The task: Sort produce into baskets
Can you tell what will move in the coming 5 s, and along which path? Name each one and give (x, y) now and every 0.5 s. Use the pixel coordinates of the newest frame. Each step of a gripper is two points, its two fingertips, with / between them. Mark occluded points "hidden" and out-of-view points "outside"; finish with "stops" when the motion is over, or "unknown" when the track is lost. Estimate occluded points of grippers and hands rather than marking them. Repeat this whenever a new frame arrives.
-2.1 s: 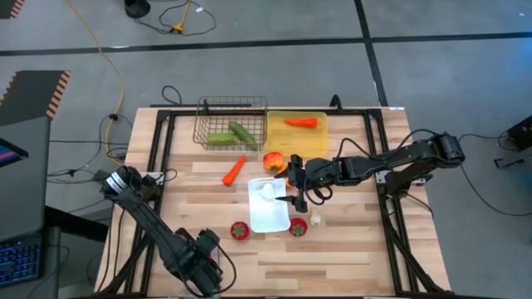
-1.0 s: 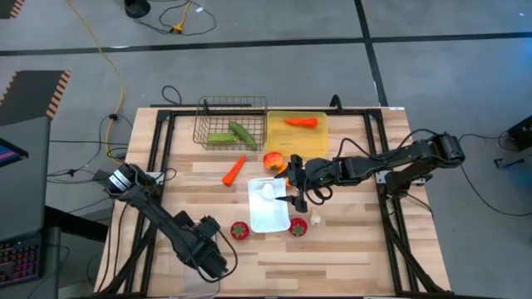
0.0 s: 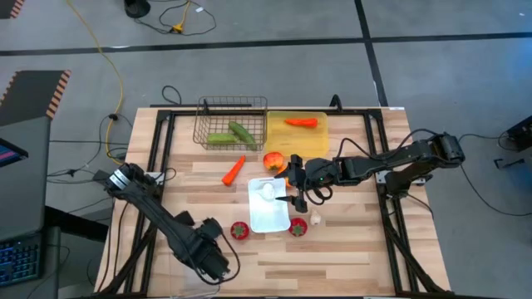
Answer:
robot's left gripper: (191, 231)/(203, 250) (230, 218)/(239, 240) (236, 213)/(245, 234) (238, 218)/(245, 238) (238, 220)/(245, 239) (234, 219)/(239, 235) (236, 222)/(240, 235) (228, 219)/(232, 235) (200, 243)/(205, 259) (197, 243)/(206, 262) (204, 236)/(213, 257)
robot's right gripper: (276, 198)/(275, 177) (276, 198)/(275, 177) (276, 198)/(276, 177) (293, 199)/(291, 177) (306, 209)/(301, 187) (314, 215)/(309, 193) (316, 215)/(311, 193) (315, 215)/(311, 193) (315, 215)/(311, 193) (317, 216)/(312, 195) (322, 228)/(314, 207)

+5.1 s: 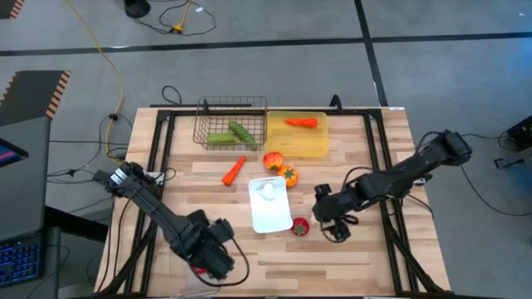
cream garlic bulb: (315, 218) hidden hidden (297, 204) (285, 202) (274, 206) (270, 215) (266, 223) stops
orange carrot: (234, 171) (234, 171) (234, 171) (234, 171) (234, 171) (234, 171) (234, 172) (234, 172) hidden hidden (276, 144)
robot's left gripper: (209, 233)/(219, 254) (230, 217)/(237, 239) (244, 204)/(251, 226) (245, 180)/(254, 200) (236, 159)/(244, 177) (223, 163)/(230, 180) (225, 168)/(232, 182) (223, 173)/(230, 186) (227, 174)/(231, 181) (226, 167)/(230, 174) (272, 151)/(276, 159)
robot's right gripper: (321, 230)/(314, 209) (317, 227)/(311, 208) (317, 223)/(314, 212) (309, 216)/(307, 205) (278, 209)/(277, 198) (273, 207)/(272, 196) (273, 209)/(271, 193) (291, 201)/(289, 185) (312, 187)/(310, 171) (315, 172)/(316, 157) (313, 168)/(315, 154)

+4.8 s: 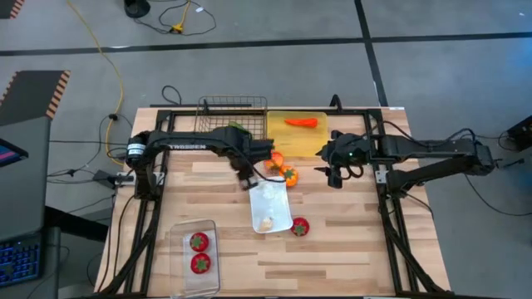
orange carrot: (263, 158) (296, 124) (289, 136) (285, 143) stops
robot's left gripper: (243, 165)/(246, 172) (287, 132)/(290, 140) (280, 121)/(286, 130) (280, 122)/(286, 132) (274, 126)/(279, 137) (260, 143)/(264, 156) (246, 163)/(251, 176) (248, 189)/(254, 203) (250, 193)/(255, 206) stops
robot's right gripper: (315, 169)/(317, 154) (311, 173)/(312, 158) (307, 179)/(308, 164) (308, 186)/(307, 171) (309, 193)/(308, 178) (310, 197)/(308, 182) (310, 201)/(308, 186) (310, 214)/(309, 200) (310, 224)/(309, 210) (308, 227)/(309, 212) (310, 227)/(312, 214)

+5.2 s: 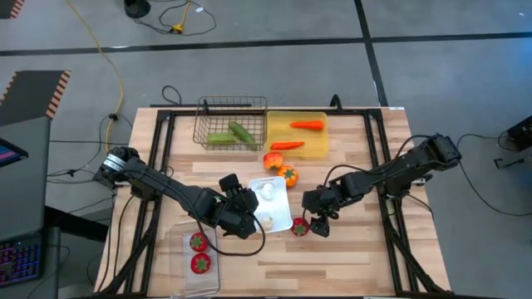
red tomato: (300, 227) (300, 227) (300, 227) (300, 227) (300, 227) (300, 227) (299, 228) (283, 226) (240, 230) (210, 236) (201, 242)
robot's left gripper: (251, 193)/(256, 206) (251, 191)/(256, 205) (251, 191)/(256, 205) (251, 192)/(256, 205) (251, 192)/(256, 205) (252, 193)/(258, 206) (252, 192)/(257, 205) (245, 172)/(251, 186) (235, 150)/(242, 163) stops
robot's right gripper: (310, 227)/(312, 213) (310, 231)/(312, 212) (310, 238)/(311, 219) (309, 239)/(306, 218) (304, 237)/(299, 215) (301, 239)/(296, 218) (301, 238)/(297, 221) (283, 237)/(279, 216) (238, 242)/(234, 220) (204, 250)/(202, 229) (198, 256)/(196, 235)

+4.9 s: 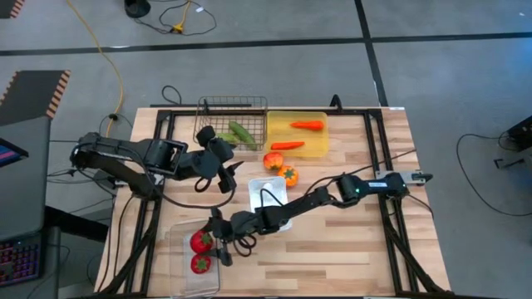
red tomato: (200, 263) (200, 263) (200, 263) (196, 266) (189, 269) stops
red tomato: (201, 242) (201, 241) (203, 245) (206, 251) (207, 258) stops
robot's left gripper: (237, 147)/(243, 160) (237, 147)/(243, 160) (237, 147)/(243, 160) (237, 146)/(243, 160) (236, 146)/(242, 160) (230, 140)/(237, 153) (238, 137)/(247, 146) (247, 138)/(257, 144) (244, 144)/(257, 151) (241, 151)/(256, 155) (253, 158)/(267, 160)
robot's right gripper: (198, 256)/(196, 235) (198, 255)/(195, 233) (198, 256)/(196, 235) (197, 257)/(194, 233) (238, 231)/(230, 207) (283, 223)/(273, 201) (306, 199)/(303, 177) (319, 198)/(317, 176) (317, 195)/(315, 173) (315, 195)/(314, 173) (312, 187)/(312, 165)

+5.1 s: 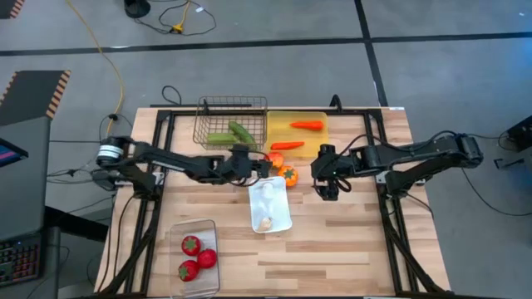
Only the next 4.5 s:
red-yellow apple: (274, 161) (278, 160) (278, 159) (278, 159) (281, 159) (288, 160) (298, 162) stops
orange persimmon with green top: (288, 176) (290, 178) (290, 178) (290, 178) (290, 178) (291, 179) (293, 181) (293, 181) (293, 181) (296, 195)
robot's left gripper: (258, 161)/(272, 163) (270, 163)/(285, 164) (268, 156)/(284, 156) (267, 154)/(284, 154) (267, 155)/(284, 156) (273, 161)/(289, 162) (274, 159)/(290, 160) stops
robot's right gripper: (312, 186)/(312, 164) (312, 186)/(312, 164) (312, 186)/(312, 164) (312, 186)/(312, 164) (312, 186)/(312, 164) (312, 186)/(312, 164) (313, 181)/(314, 160) (310, 177)/(311, 156) (304, 171)/(305, 152) (299, 175)/(299, 158)

